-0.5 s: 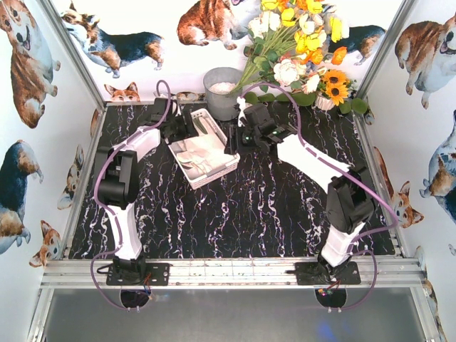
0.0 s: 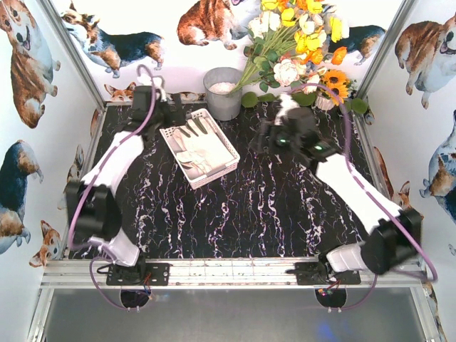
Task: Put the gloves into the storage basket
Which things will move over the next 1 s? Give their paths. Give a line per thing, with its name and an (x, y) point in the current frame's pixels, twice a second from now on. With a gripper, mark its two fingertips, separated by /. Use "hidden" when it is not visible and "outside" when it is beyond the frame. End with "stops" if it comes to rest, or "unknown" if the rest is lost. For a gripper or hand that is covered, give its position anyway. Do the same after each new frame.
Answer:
robot's left gripper: (161, 118)/(184, 115) (123, 169)/(145, 160) (130, 164)/(154, 161)
robot's right gripper: (251, 144)/(265, 144) (306, 167)/(324, 172) (300, 173)/(321, 173)

